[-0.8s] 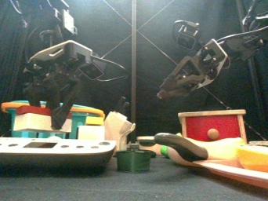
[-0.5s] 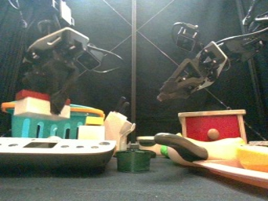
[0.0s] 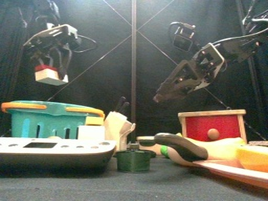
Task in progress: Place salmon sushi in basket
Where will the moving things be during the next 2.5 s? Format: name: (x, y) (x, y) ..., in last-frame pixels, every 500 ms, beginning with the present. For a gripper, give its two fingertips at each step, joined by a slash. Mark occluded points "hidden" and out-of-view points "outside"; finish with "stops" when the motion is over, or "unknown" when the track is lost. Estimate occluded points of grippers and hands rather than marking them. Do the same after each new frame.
salmon sushi toy: (50, 76) (38, 104) hidden hidden hidden (33, 128)
left gripper: (62, 80)/(44, 74) (48, 107)/(31, 104) (45, 119)/(28, 116) (43, 128)/(26, 125) (47, 130)/(25, 126) (51, 131)/(23, 127)
right gripper: (156, 102)/(154, 99) (150, 104)/(147, 101) stops

